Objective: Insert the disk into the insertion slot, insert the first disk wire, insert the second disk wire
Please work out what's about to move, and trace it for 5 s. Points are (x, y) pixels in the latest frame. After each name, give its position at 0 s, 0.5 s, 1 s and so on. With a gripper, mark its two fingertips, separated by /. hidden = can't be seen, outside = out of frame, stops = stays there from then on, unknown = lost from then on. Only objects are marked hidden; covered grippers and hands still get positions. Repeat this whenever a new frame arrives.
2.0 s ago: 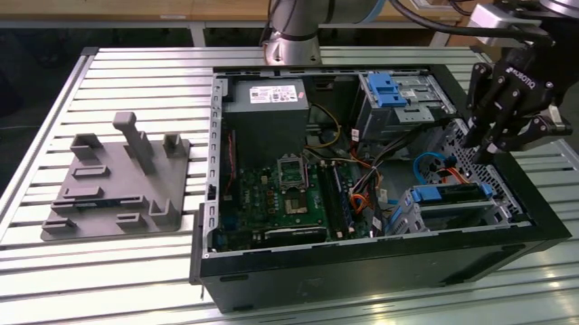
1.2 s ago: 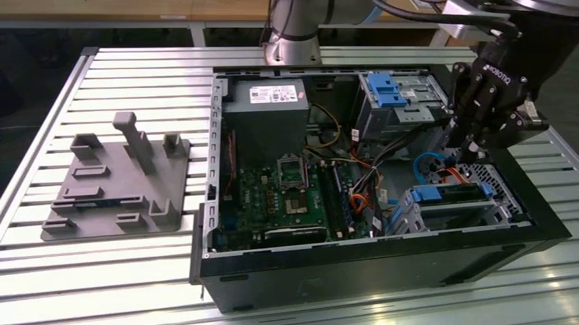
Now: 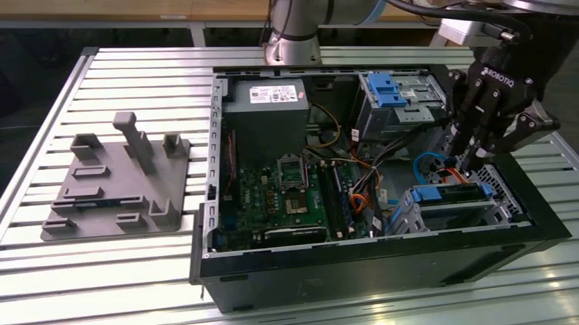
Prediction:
gripper: (453, 157)/(467, 170) (441, 156)/(454, 169) (442, 157)/(455, 170) (443, 157)/(457, 170) (446, 158)/(459, 171) (445, 159)/(458, 171) (445, 160)/(458, 172) (445, 160)/(457, 171) (448, 163)/(453, 168) stops

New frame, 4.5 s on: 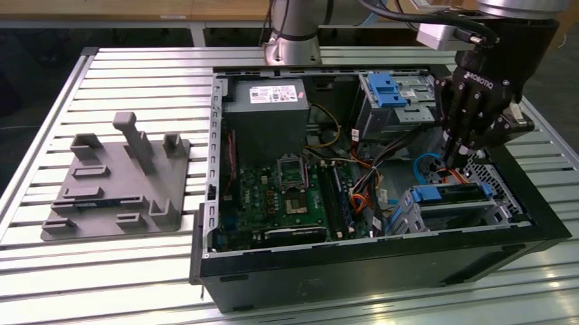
gripper: (447, 163)/(453, 168) (447, 164)/(452, 169) (448, 165)/(451, 168) (448, 165)/(451, 168) (450, 165)/(453, 167) (453, 165)/(456, 167) (458, 164)/(460, 167) (461, 164)/(464, 167) (460, 165)/(463, 168) (460, 166)/(462, 168) (462, 172)/(465, 175)

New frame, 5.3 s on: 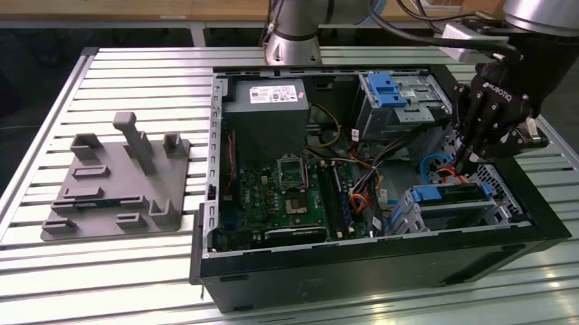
gripper: (459, 170)/(461, 173) (456, 169)/(459, 172) (456, 171)/(458, 175) (455, 174)/(457, 177) (455, 178)/(457, 182) (454, 177)/(456, 180) (452, 175)/(454, 178) (453, 175)/(455, 179) (453, 178)/(455, 182) stops

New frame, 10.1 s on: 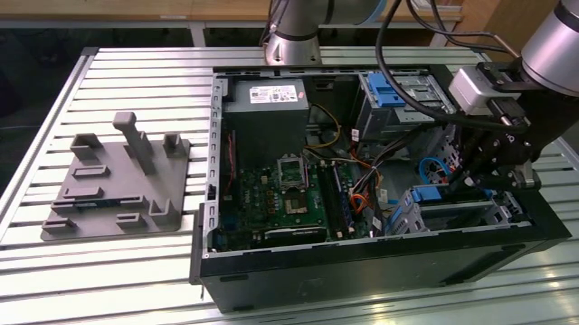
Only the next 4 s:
gripper: (454, 187)/(456, 191) (453, 188)/(455, 192) (452, 183)/(459, 195) (459, 175)/(466, 187) (467, 164)/(475, 177) (472, 151)/(480, 163) stops

